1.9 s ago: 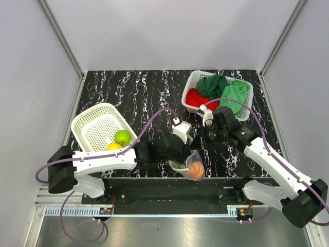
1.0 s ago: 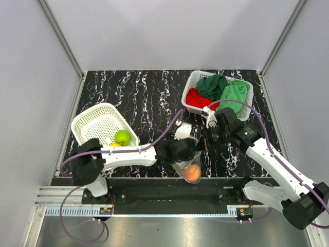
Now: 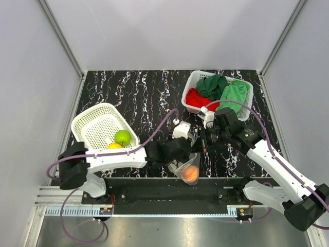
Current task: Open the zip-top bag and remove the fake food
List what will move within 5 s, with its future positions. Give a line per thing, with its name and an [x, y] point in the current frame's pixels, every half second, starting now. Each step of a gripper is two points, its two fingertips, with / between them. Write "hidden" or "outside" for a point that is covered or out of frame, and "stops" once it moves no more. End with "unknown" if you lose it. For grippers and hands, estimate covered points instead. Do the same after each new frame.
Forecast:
green fake pear: hidden [182, 155] [183, 155] hidden hidden [184, 143] [151, 131] hidden hidden [94, 138] [94, 138]
robot's left gripper: [178, 147]/[187, 150] [176, 147]/[176, 147] [181, 152]/[188, 154] [174, 154]/[187, 159] [175, 152]/[186, 155] [176, 144]/[187, 149] [146, 134]/[157, 135] [103, 139]/[114, 134] [102, 140]/[119, 132] [156, 132]/[164, 133] [184, 147]/[187, 148]
robot's right gripper: [191, 151]/[191, 151] [192, 150]/[192, 150] [192, 150]/[192, 150] [193, 152]/[193, 152] [193, 151]/[193, 151] [193, 151]/[193, 151] [194, 151]/[194, 151] [194, 149]/[194, 149] [194, 149]/[194, 149] [193, 148]/[193, 148] [189, 139]/[189, 139]

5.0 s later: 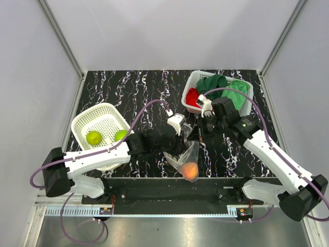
clear polka-dot zip-top bag: [183, 152] [183, 151] [187, 153] [189, 155] [189, 158] [184, 157] [182, 155] [182, 153] [185, 155] [184, 153] [183, 152]
robot's left gripper: [184, 147]/[186, 148] [187, 157]/[190, 159] [188, 164]/[198, 168] [187, 166]/[199, 171] [188, 164]/[200, 168] [181, 161]/[191, 166] [172, 156]/[184, 160] [170, 150]/[182, 154] [176, 152]/[189, 156] [175, 151]/[189, 156] [174, 147]/[187, 152]
robot's right gripper: [189, 139]/[189, 139] [191, 141]/[191, 141] [196, 145]/[196, 145] [198, 149]/[198, 149] [198, 150]/[198, 150] [196, 150]/[196, 150] [196, 151]/[196, 151] [197, 153]/[197, 153] stops

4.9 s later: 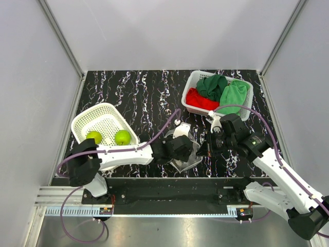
clear polka-dot zip-top bag: [184, 152] [183, 151] [183, 149] [180, 141] [176, 144] [183, 149] [187, 151] [187, 150] stops
fake peach: hidden [179, 155] [181, 155] [182, 146] [187, 143] [187, 144] [159, 138] [118, 137] [120, 137] [128, 138] [127, 143]
fake orange: hidden hidden hidden hidden hidden hidden hidden [115, 155] [115, 155] [114, 155] [109, 159]
robot's left gripper: [174, 148]/[187, 152] [172, 148]/[187, 152] [177, 151]/[188, 155] [178, 135]/[189, 139] [183, 138]/[193, 143] [193, 141]/[205, 147] [151, 125]/[163, 127] [101, 139]/[113, 133] [119, 132]/[132, 128] [108, 131]/[125, 124] [156, 127]/[164, 128]
robot's right gripper: [197, 154]/[197, 154] [197, 154]/[197, 154] [197, 154]/[197, 154] [196, 152]/[196, 152] [197, 145]/[197, 145] [202, 143]/[202, 143] [204, 142]/[204, 142] [204, 143]/[204, 143] [200, 145]/[200, 145] stops

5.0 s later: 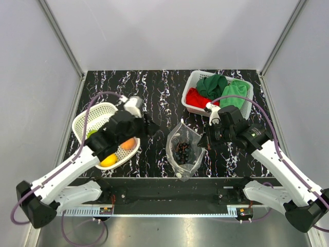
clear polka-dot zip-top bag: [185, 150] [185, 153] [187, 153] [189, 155] [190, 154] [189, 152] [190, 149] [203, 145] [200, 144] [190, 142] [173, 138]
bunch of dark fake grapes: [182, 153] [186, 154] hidden hidden hidden [192, 146] [183, 123] [118, 131] [112, 140] stops
robot's left gripper: [151, 126]/[160, 127] [193, 141]/[195, 142] [187, 151]/[192, 153] [184, 155]/[193, 158] [188, 152]/[188, 152] [190, 144]/[190, 144] [182, 117]/[182, 117] [112, 120]/[112, 120] [93, 131]/[107, 124] [114, 123]/[130, 116] [142, 125]/[149, 127]
robot's right gripper: [199, 145]/[199, 145] [198, 142]/[198, 142] [199, 143]/[199, 143] [201, 147]/[201, 147] [203, 147]/[203, 147] [206, 145]/[206, 145] [208, 143]/[208, 143] [219, 139]/[219, 139] [203, 137]/[204, 137] [182, 137]/[196, 135] [192, 137]/[206, 138]

